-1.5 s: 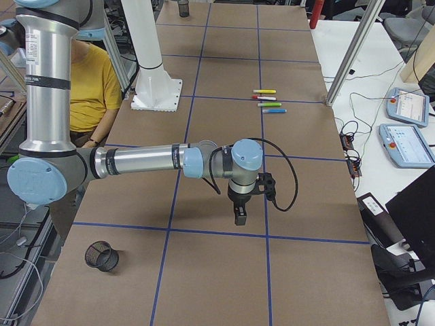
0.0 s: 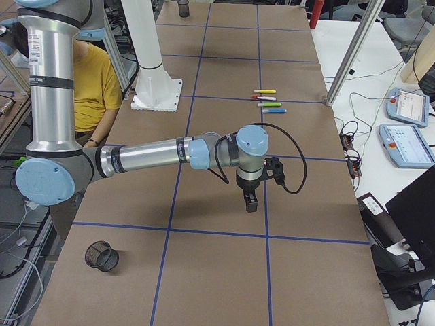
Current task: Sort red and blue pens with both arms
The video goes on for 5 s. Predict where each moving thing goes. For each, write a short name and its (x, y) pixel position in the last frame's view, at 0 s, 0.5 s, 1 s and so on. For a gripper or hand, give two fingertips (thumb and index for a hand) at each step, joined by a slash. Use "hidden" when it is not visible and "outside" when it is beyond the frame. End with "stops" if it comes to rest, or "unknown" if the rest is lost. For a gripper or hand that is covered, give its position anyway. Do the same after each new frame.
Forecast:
green-handled reacher stick: (29, 160) (34, 161) (40, 161) (46, 162) stops
left gripper: outside outside outside (256, 29)/(256, 27) (256, 57)/(256, 55) (256, 76)/(256, 74) (257, 90)/(257, 88) (257, 96)/(257, 93) (256, 99)/(256, 96) stops
right gripper: (251, 211)/(251, 206) (258, 197)/(258, 192) (264, 183)/(264, 179) (270, 169)/(270, 165) (271, 167)/(271, 163) (271, 168)/(271, 164) stops
hand on the left: outside outside outside (60, 79)/(63, 79) (60, 78)/(64, 80) (60, 78)/(64, 81) (60, 79)/(64, 82) (66, 105)/(68, 109) (74, 143)/(73, 148) (76, 150)/(75, 155) (76, 149)/(75, 155)
hand on the right: (83, 147)/(81, 153) outside outside outside (72, 158)/(74, 165) (72, 158)/(74, 165) (72, 158)/(74, 165) outside outside outside (63, 163)/(71, 166)

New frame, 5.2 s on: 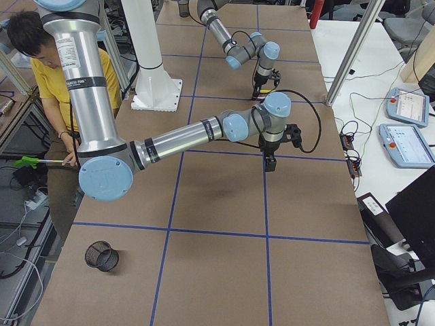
red-capped white pen: (264, 98) (264, 98) (263, 94) (259, 84) (255, 72) (245, 49) (235, 26) (229, 13) hidden hidden hidden
green-handled reacher stick: (48, 162) (53, 172) (56, 178) (55, 177) (54, 174) (55, 170) (55, 166) (56, 163) (58, 164) (58, 166) (57, 171)
left gripper: (254, 99)/(254, 96) (254, 99)/(254, 96) (253, 95)/(253, 93) (249, 85)/(249, 83) (245, 73)/(245, 71) (236, 48)/(236, 46) (227, 23)/(227, 21) (222, 8)/(222, 7) outside outside outside

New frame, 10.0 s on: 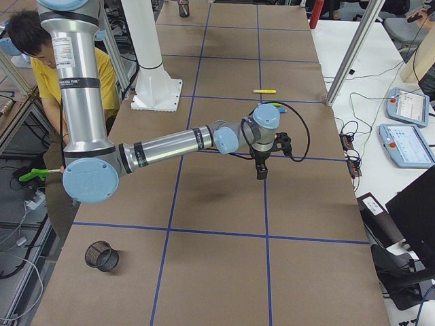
green-handled reacher stick: (54, 171) (56, 171) (57, 172) (58, 172) (60, 174) (61, 174) (63, 173) (61, 170) (59, 168) stops
right gripper: (262, 179)/(262, 175) (262, 178)/(262, 174) (263, 177)/(263, 173) (263, 176)/(263, 172) (265, 159)/(265, 155) (263, 139)/(263, 135) (260, 119)/(260, 115) (265, 107)/(265, 104) (268, 105)/(268, 102) (269, 109)/(269, 105) (269, 112)/(269, 108)

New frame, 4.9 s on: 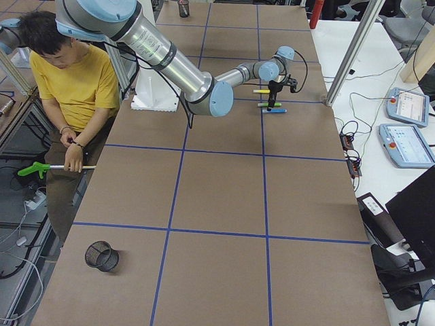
blue pen: (274, 111) (274, 111) (274, 111) (274, 111) (274, 111) (274, 110) (275, 106) (276, 103) (274, 107) (271, 112) (257, 123)
right gripper: (269, 111)/(269, 108) (267, 114)/(267, 110) (265, 115)/(265, 111) (265, 115)/(265, 110) (264, 114)/(264, 110) (265, 112)/(265, 109) (265, 109)/(265, 106) (266, 105)/(266, 102) (262, 110)/(262, 107) (257, 116)/(257, 113) (245, 129)/(244, 127)
hand on the left: (75, 138)/(73, 145) (76, 139)/(74, 145) (77, 140)/(74, 146) (74, 146)/(70, 154) (73, 149)/(69, 158) stops

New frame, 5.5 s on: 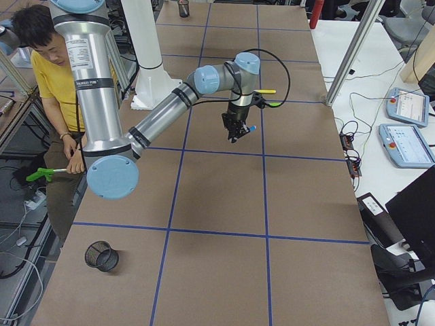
blue pen: (244, 133) (202, 158) (170, 179) (140, 199) (115, 230) (98, 249) (95, 248) (92, 246) (91, 248) (90, 251) (89, 254)
green-handled reacher stick: (60, 170) (55, 170) (62, 163) (71, 156) (57, 184) (48, 206) (49, 211) (50, 217) (50, 218) stops
right gripper: (234, 143)/(232, 141) (193, 165)/(188, 162) (159, 186)/(154, 182) (127, 206)/(121, 201) (102, 239)/(96, 234) (83, 260)/(78, 254) (77, 257)/(73, 252) (71, 255)/(68, 249) (69, 257)/(66, 251) (67, 259)/(64, 253) (65, 262)/(63, 255)
hand on the left: (76, 148)/(72, 158) outside outside (55, 143)/(50, 149) (51, 148)/(45, 153) (48, 153)/(43, 158) (50, 158)/(44, 164) (52, 163)/(45, 171) (58, 152)/(53, 160) (64, 138)/(62, 146) (70, 124)/(71, 133)
hand on the right: (68, 168)/(72, 173) outside outside (67, 158)/(71, 164) (58, 156)/(62, 160) (52, 154)/(55, 158) outside outside outside outside (69, 125)/(67, 132)

